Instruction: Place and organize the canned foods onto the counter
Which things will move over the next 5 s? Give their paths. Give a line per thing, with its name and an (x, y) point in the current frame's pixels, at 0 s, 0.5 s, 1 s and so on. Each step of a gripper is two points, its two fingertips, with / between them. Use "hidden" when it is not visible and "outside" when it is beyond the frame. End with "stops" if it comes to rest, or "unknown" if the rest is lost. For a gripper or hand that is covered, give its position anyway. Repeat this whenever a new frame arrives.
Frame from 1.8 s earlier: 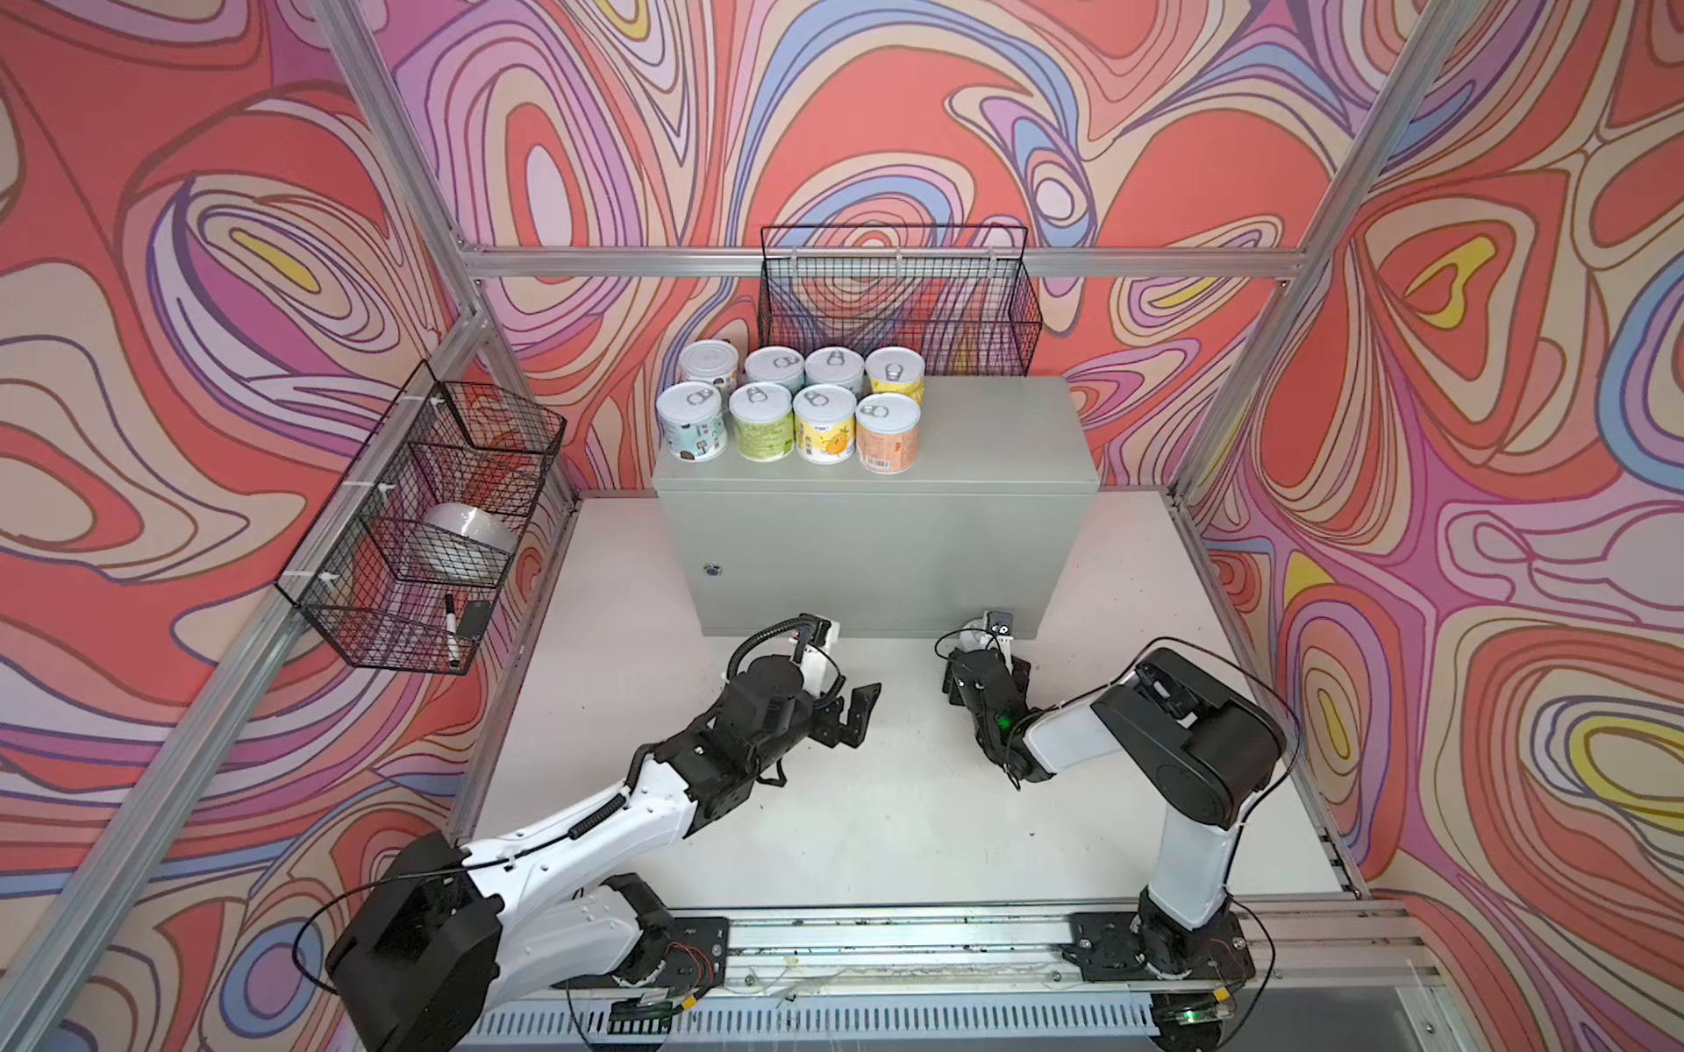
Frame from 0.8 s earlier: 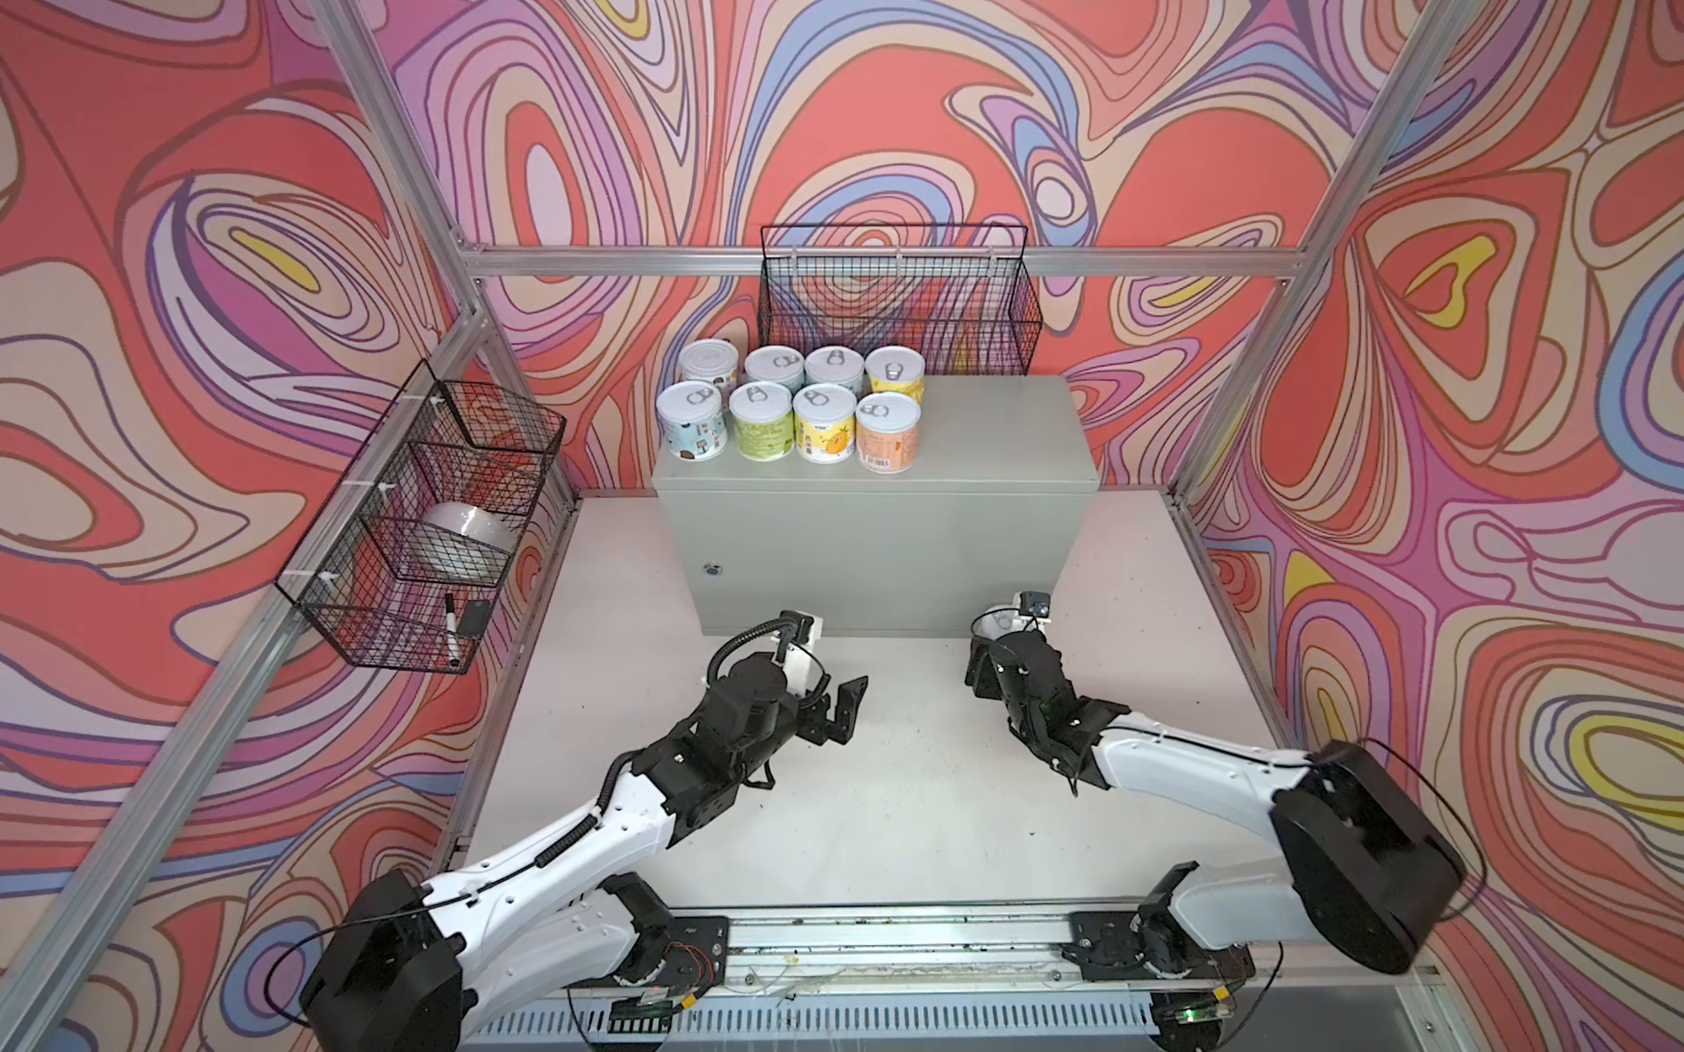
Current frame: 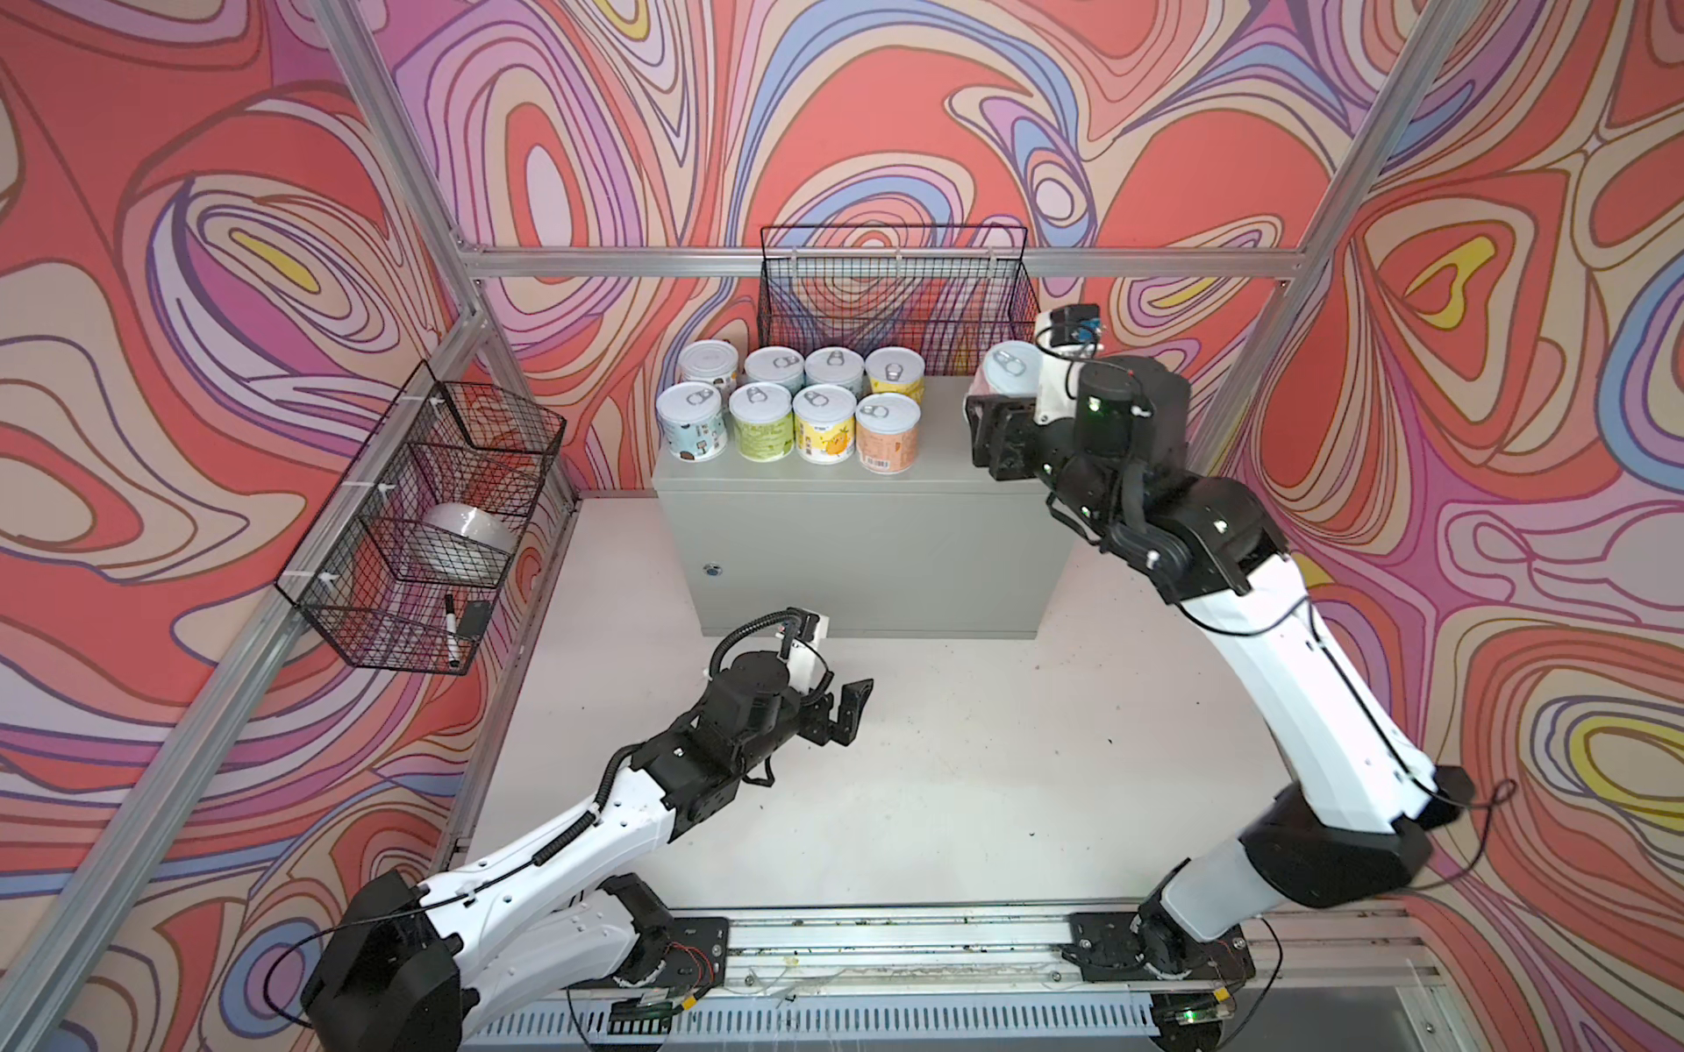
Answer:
pink can: (1005, 384) (987, 394) (974, 394) (967, 391) (961, 393) (958, 400) (958, 400) (958, 400) (954, 390) stops
robot's left gripper: (808, 657)/(870, 684) (809, 662)/(870, 688) (808, 663)/(869, 690) (802, 660)/(865, 686) (804, 645)/(868, 671) (805, 645)/(869, 671) (801, 586)/(869, 605) (745, 553)/(817, 564) (712, 563)/(785, 568) stops
robot's right gripper: (972, 401)/(1033, 398) (961, 407)/(1012, 405) (949, 403)/(998, 403) (941, 400)/(990, 399) (934, 377)/(988, 377) (945, 372)/(998, 371) (1008, 342)/(1039, 342) (970, 437)/(1001, 436) (942, 429)/(971, 429) (931, 409)/(958, 411) (923, 436)/(950, 436)

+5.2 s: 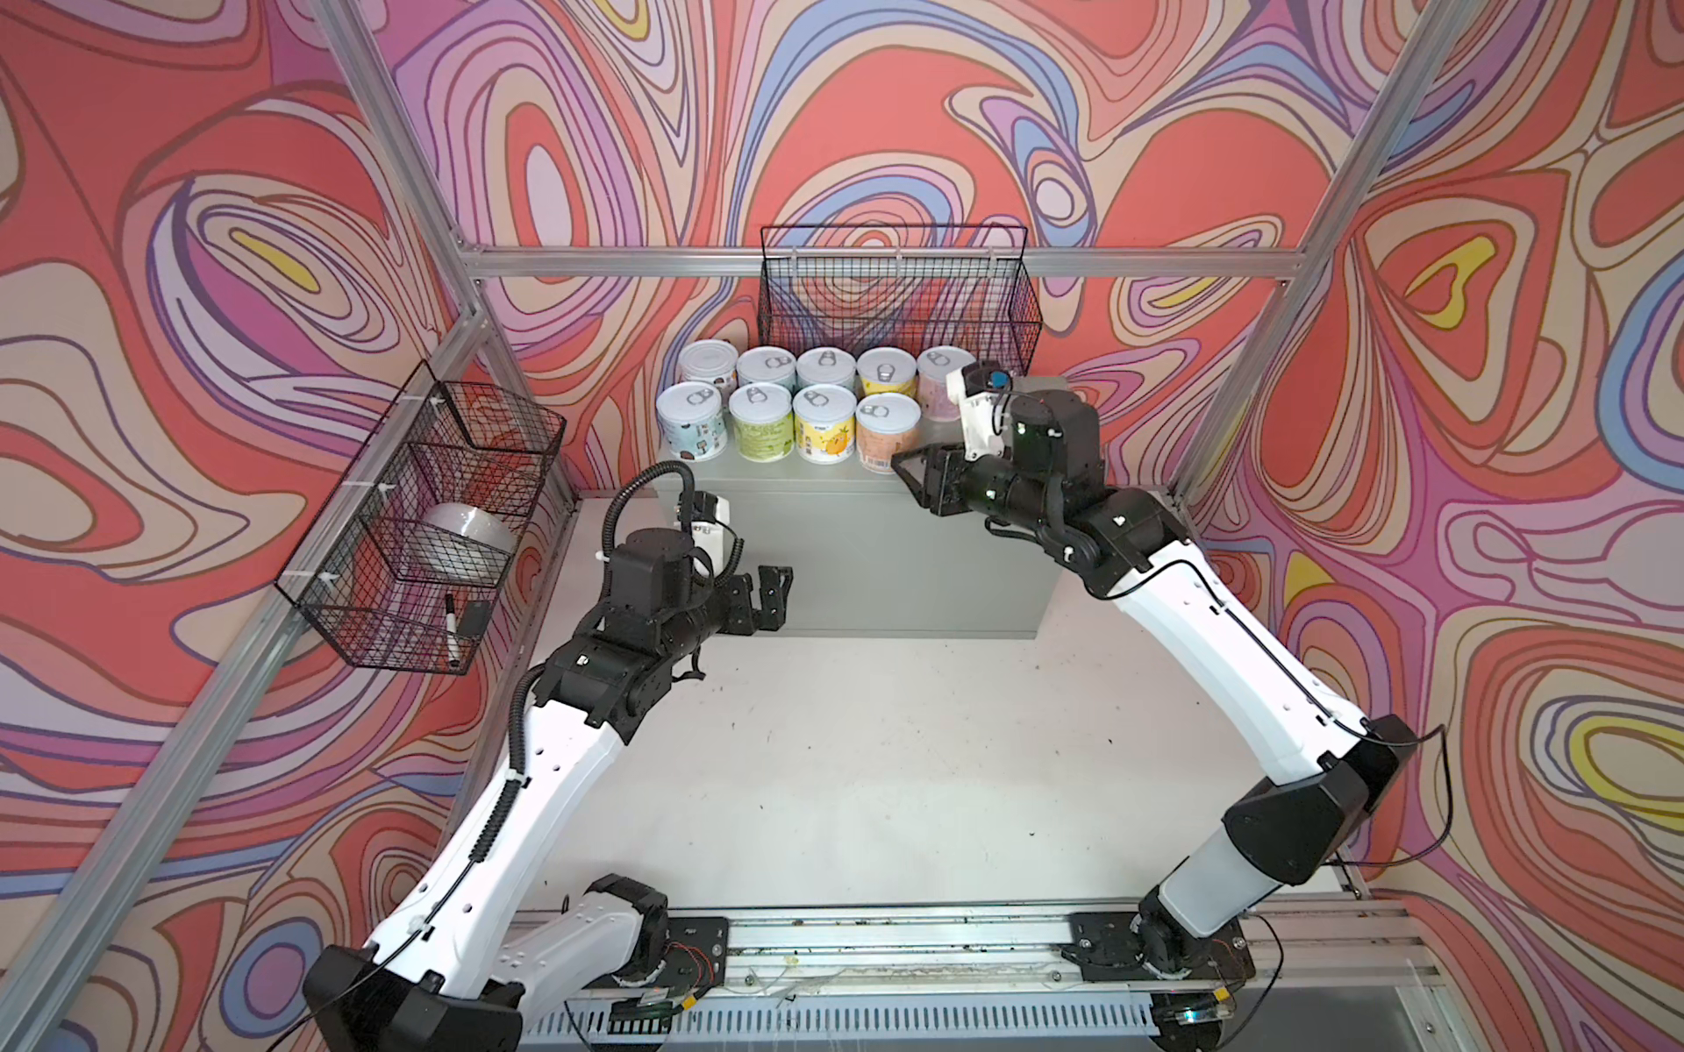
robot's left gripper: (719, 570)/(789, 573) (682, 570)/(754, 568) (668, 571)/(740, 566) (653, 517)/(725, 507) (657, 486)/(715, 472) (670, 473)/(726, 460) (664, 472)/(722, 463) (625, 498)/(695, 490) (641, 620)/(712, 609) (663, 638)/(731, 632) (631, 646)/(702, 636)
robot's right gripper: (894, 460)/(920, 457) (866, 470)/(891, 467) (857, 458)/(882, 457) (880, 456)/(903, 454) (886, 461)/(909, 459) (890, 459)/(913, 457) (901, 455)/(926, 454) (1013, 437)/(1046, 436) (1049, 541)/(1127, 548) (1030, 626)/(1100, 634) (1012, 608)/(1080, 612)

